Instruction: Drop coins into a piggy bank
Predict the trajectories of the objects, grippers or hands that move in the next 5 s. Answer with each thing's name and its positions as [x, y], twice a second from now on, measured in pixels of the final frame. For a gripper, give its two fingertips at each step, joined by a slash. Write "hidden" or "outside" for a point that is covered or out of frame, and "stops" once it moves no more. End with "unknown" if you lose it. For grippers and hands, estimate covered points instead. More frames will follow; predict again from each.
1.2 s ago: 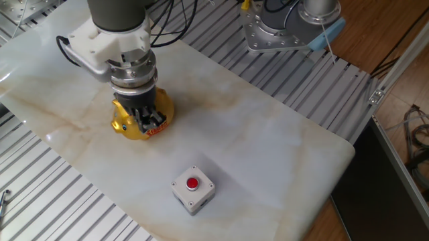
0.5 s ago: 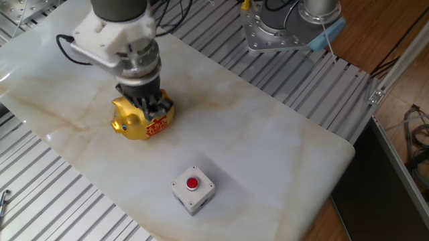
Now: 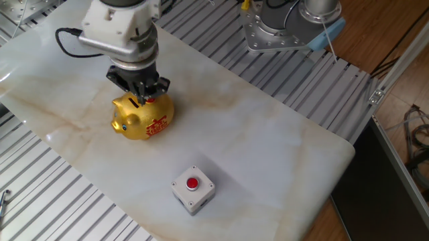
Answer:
small coin: [143, 104] [137, 98] [129, 95] [127, 95] [129, 97] [132, 99] [133, 100] [133, 101] stops
gripper: [143, 100]/[143, 100] [138, 93]/[138, 93] [129, 91]/[128, 91] [126, 91]/[125, 91] [129, 92]/[129, 93] [130, 94]/[130, 94] [132, 96]/[131, 97] [132, 97]/[132, 97] [133, 97]/[133, 98] stops

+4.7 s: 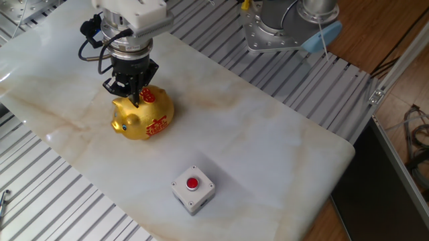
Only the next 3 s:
gripper: [135, 99]/[135, 99] [135, 100]/[135, 100] [137, 97]/[129, 101] [138, 94]/[127, 100] [140, 92]/[131, 96] [147, 95]/[146, 95] [152, 104]/[152, 104]

